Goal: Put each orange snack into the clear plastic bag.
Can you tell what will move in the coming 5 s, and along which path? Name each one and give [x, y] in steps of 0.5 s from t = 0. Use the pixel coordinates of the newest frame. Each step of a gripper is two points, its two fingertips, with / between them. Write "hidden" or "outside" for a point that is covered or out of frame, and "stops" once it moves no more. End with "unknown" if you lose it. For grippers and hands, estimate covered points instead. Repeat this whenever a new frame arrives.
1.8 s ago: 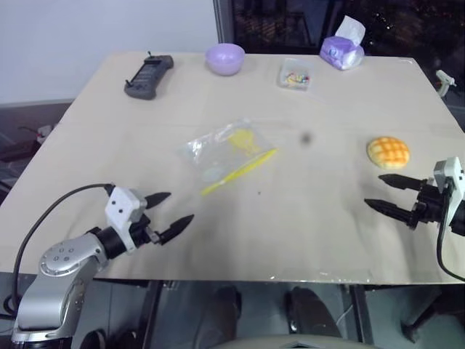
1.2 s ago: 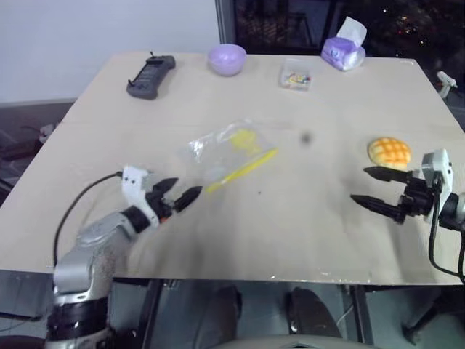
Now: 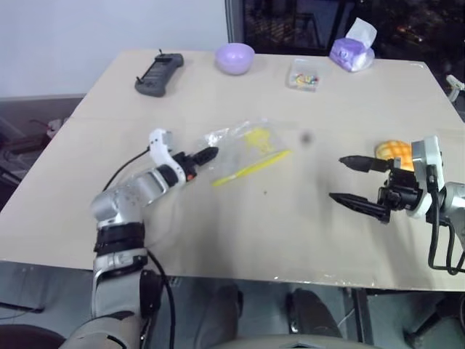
clear plastic bag with yellow zipper: [241, 150] [246, 150] [260, 150] [262, 152] [263, 149] [262, 136] stops
left gripper: [214, 149]/[219, 149] [215, 152]/[220, 153] [232, 148]/[236, 148] [233, 151]/[237, 151] [231, 148]/[234, 148] [216, 143]/[220, 143] [257, 110]/[270, 128] [253, 147]/[263, 162] [248, 150]/[255, 160] [242, 153]/[247, 158] [238, 152]/[241, 154]
right gripper: [339, 160]/[329, 194] [341, 163]/[329, 197] [323, 149]/[307, 179] [303, 133]/[290, 161] [291, 133]/[289, 143] [304, 116]/[304, 120] [294, 120]/[294, 124] [286, 129]/[286, 132] [286, 129]/[286, 132] [286, 129]/[286, 132] [292, 127]/[289, 133]

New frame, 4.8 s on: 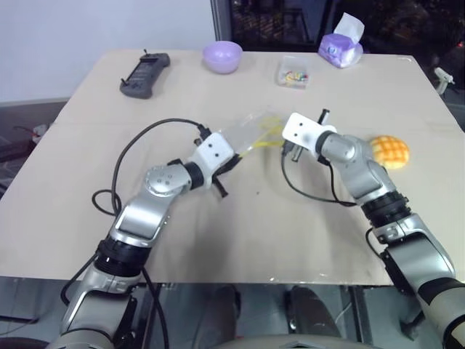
clear plastic bag with yellow zipper: [256, 133] [267, 136] [275, 139] [273, 138] [272, 138] [274, 138] [275, 137] [275, 136] stops
round orange bun: [389, 153] [389, 153] [389, 153] [389, 153] [389, 153] [389, 153] [389, 153] [389, 153] [391, 153] [384, 153] [362, 153]
left gripper: [239, 155]/[242, 157] [236, 151]/[239, 153] [236, 149]/[238, 152] [239, 150]/[241, 152] [242, 151]/[244, 153] [247, 152]/[249, 154] [250, 151]/[251, 153] [251, 149]/[252, 151] stops
right gripper: [286, 129]/[286, 132] [308, 127]/[303, 136] [321, 129]/[314, 140] [313, 134]/[307, 143] [305, 139]/[301, 145] [293, 142]/[291, 145] [296, 133]/[291, 149] [305, 121]/[293, 156] [376, 136]/[380, 145] [379, 149]/[382, 156] [365, 150]/[367, 155]

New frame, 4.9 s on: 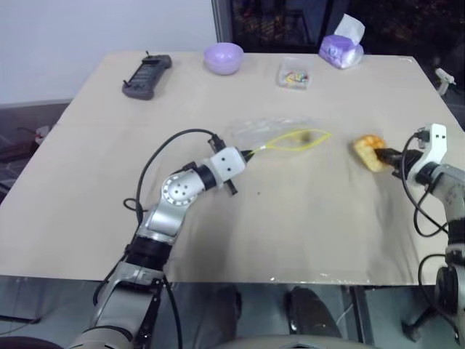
clear plastic bag with yellow zipper: [280, 135] [274, 140] [280, 138] [281, 138] [284, 139] [283, 140] [281, 140] [281, 140] [282, 137] [288, 123] [290, 123]
round orange bun: [372, 153] [322, 154] [339, 142] [321, 156] [311, 149] [304, 148] [301, 152] [303, 149] [303, 144] [309, 125] [309, 130]
left gripper: [253, 151]/[254, 153] [256, 151]/[259, 153] [256, 151]/[258, 153] [263, 155]/[265, 157] [271, 158]/[273, 161] [274, 159]/[275, 161] [273, 157]/[274, 160] [272, 156]/[274, 159] [271, 151]/[273, 154] [268, 128]/[270, 130] [267, 123]/[269, 126]
right gripper: [374, 150]/[377, 156] [328, 149]/[326, 153] [348, 137]/[345, 142] [325, 151]/[323, 154] [310, 142]/[309, 145] [321, 143]/[313, 155] [340, 149]/[325, 172] [329, 147]/[319, 160] [327, 145]/[325, 148] [336, 120]/[335, 124] [339, 113]/[336, 120]

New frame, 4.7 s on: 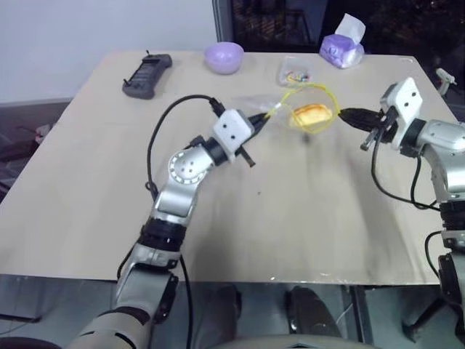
clear plastic bag with yellow zipper: [290, 112] [290, 131] [291, 150] stops
round orange bun: [311, 116] [308, 140] [305, 164] [307, 166] [307, 168] [306, 169] [305, 169] [306, 169] [307, 169] [307, 166] [308, 162]
left gripper: [267, 113]/[270, 116] [266, 129]/[268, 132] [265, 145]/[267, 148] [266, 149]/[268, 152] [265, 151]/[267, 154] [265, 152]/[267, 155] [265, 153]/[267, 155] [264, 153]/[267, 156] [264, 153]/[267, 156] [260, 149]/[262, 152] [256, 145]/[258, 148]
right gripper: [340, 111]/[339, 115] [338, 115]/[335, 123] [336, 119]/[331, 132] [288, 134]/[283, 153] [278, 137]/[274, 155] [274, 143]/[271, 154] [273, 146]/[271, 152] [273, 144]/[272, 156] [275, 147]/[274, 152] stops

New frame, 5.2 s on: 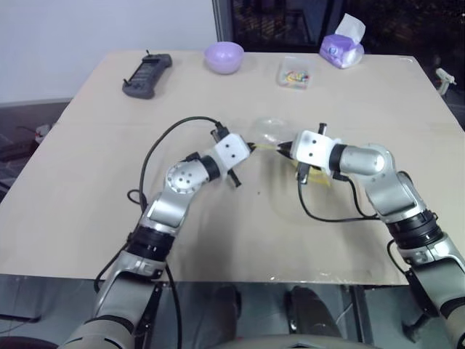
clear plastic bag with yellow zipper: [288, 148] [286, 145] [280, 139] [274, 138] stops
round orange bun: [308, 161] [310, 152] [297, 144] [294, 145] [288, 146] [294, 145] stops
left gripper: [254, 143]/[256, 146] [247, 143]/[249, 146] [238, 144]/[240, 147] [236, 142]/[238, 145] [232, 141]/[235, 144] [241, 145]/[243, 148] [245, 149]/[247, 152] [244, 149]/[246, 152] [244, 150]/[246, 153] [239, 149]/[241, 152] [238, 149]/[240, 152]
right gripper: [278, 145]/[277, 151] [281, 147]/[280, 151] [302, 151]/[301, 154] [315, 147]/[312, 157] [330, 140]/[323, 159] [301, 147]/[293, 166] [293, 153]/[283, 170] [294, 154]/[284, 169] [289, 159]/[287, 161] [296, 159]/[293, 161] [303, 159]/[300, 162]

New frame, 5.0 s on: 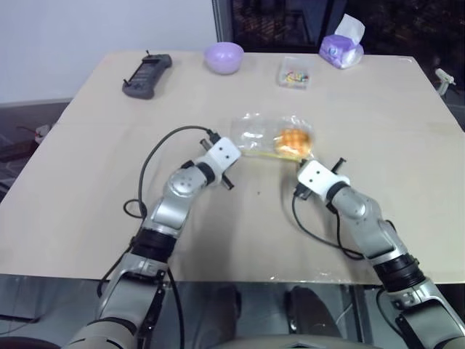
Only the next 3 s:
clear plastic bag with yellow zipper: [272, 137] [275, 137] [273, 136] [273, 135] [302, 77] [288, 126] [275, 158]
round orange bun: [293, 143] [295, 143] [294, 143] [294, 142] [327, 80] [309, 133] [297, 165]
left gripper: [238, 149]/[240, 152] [242, 148]/[244, 151] [242, 147]/[244, 150] [241, 145]/[243, 148] [256, 49]/[258, 52] [250, 117]/[254, 124] [239, 171]/[245, 185]
right gripper: [303, 159]/[300, 162] [306, 161]/[303, 164] [311, 152]/[302, 166] [311, 155]/[307, 161] [359, 56]/[355, 59] [338, 117]/[335, 123] [320, 170]/[318, 178]

